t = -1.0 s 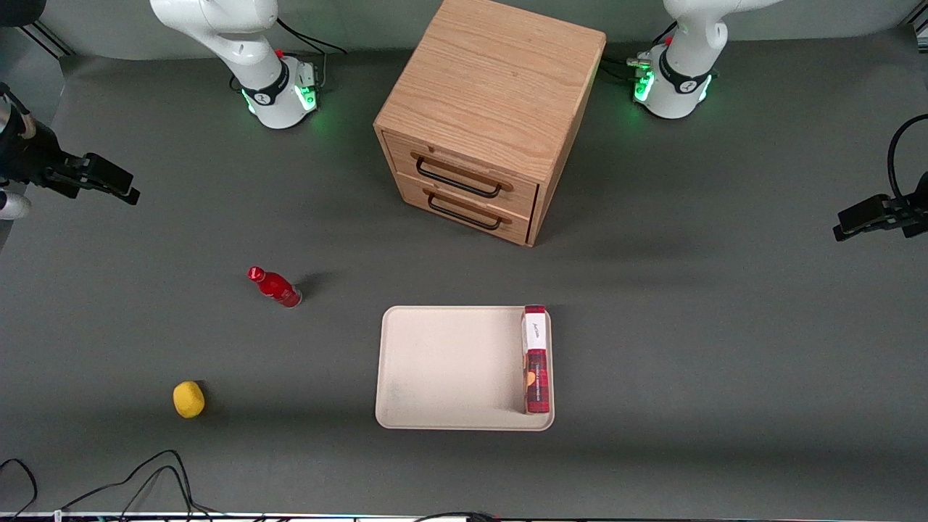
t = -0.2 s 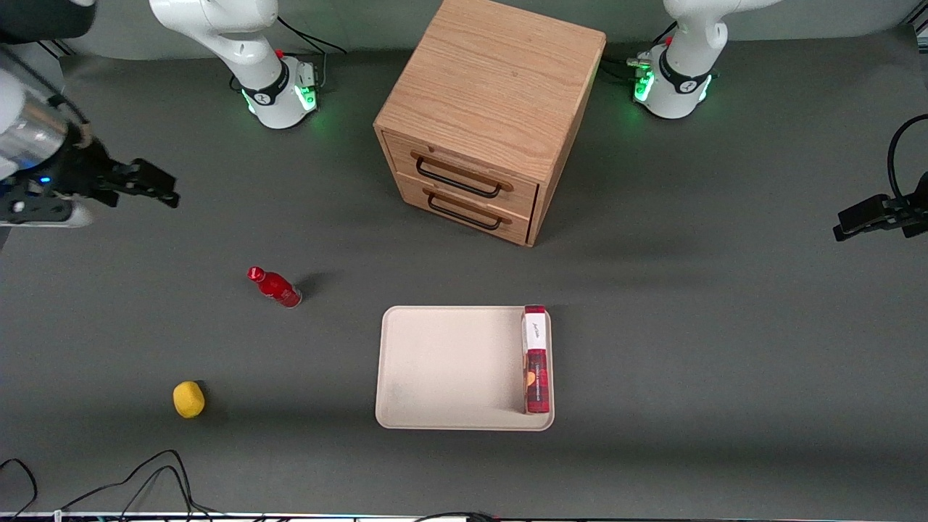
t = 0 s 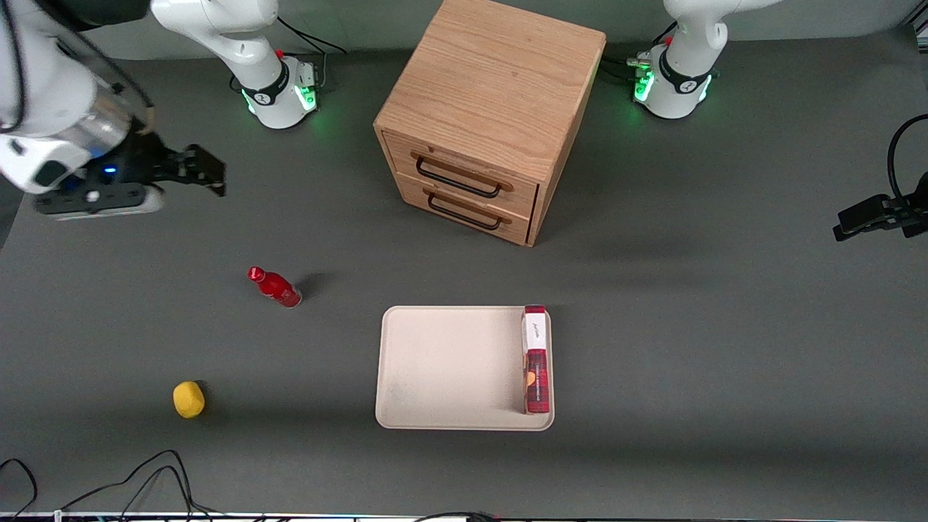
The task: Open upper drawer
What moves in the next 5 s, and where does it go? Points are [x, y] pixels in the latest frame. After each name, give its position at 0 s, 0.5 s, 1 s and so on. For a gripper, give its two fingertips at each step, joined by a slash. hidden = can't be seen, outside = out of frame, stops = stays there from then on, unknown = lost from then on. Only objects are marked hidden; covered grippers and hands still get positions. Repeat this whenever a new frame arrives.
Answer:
wooden upper drawer with black handle: [483, 119] [483, 119] [483, 119] [483, 119] [483, 119] [483, 119] [483, 119] [483, 119] [472, 143] [462, 166] [455, 181]
gripper: [169, 197]/[225, 191] [290, 188]/[342, 166] [388, 171]/[429, 135] [408, 184]/[438, 141] [418, 199]/[442, 155] [434, 217]/[455, 175] [439, 222]/[457, 181] [438, 227]/[454, 185] [421, 254]/[440, 213] [412, 274]/[433, 233] [403, 291]/[427, 251]

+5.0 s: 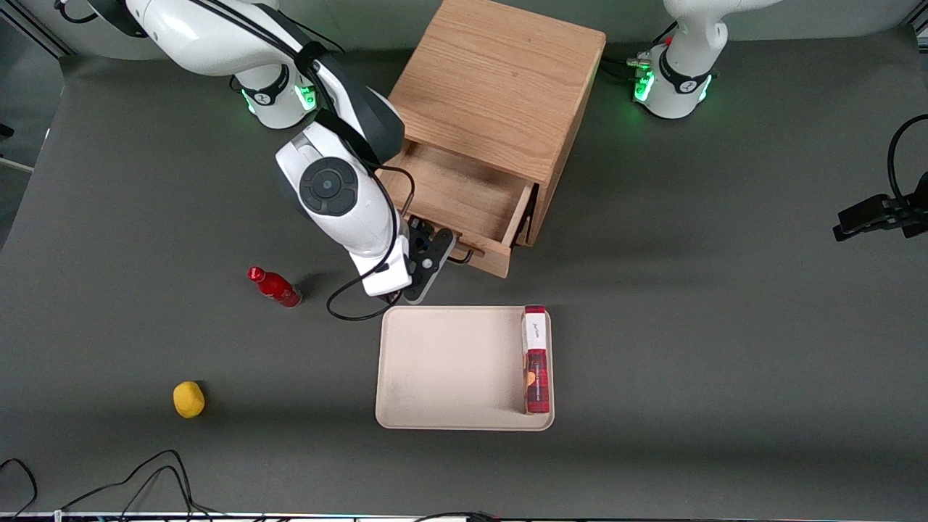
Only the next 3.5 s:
wooden upper drawer with black handle: [455, 181] [448, 198] [443, 210] [439, 219] [437, 222] stops
gripper: [402, 291]/[426, 251] [388, 308]/[413, 268] [380, 322]/[406, 282] [373, 331]/[400, 291] [373, 333]/[400, 292] [380, 326]/[410, 284] [259, 338]/[306, 295] [160, 273]/[216, 250]

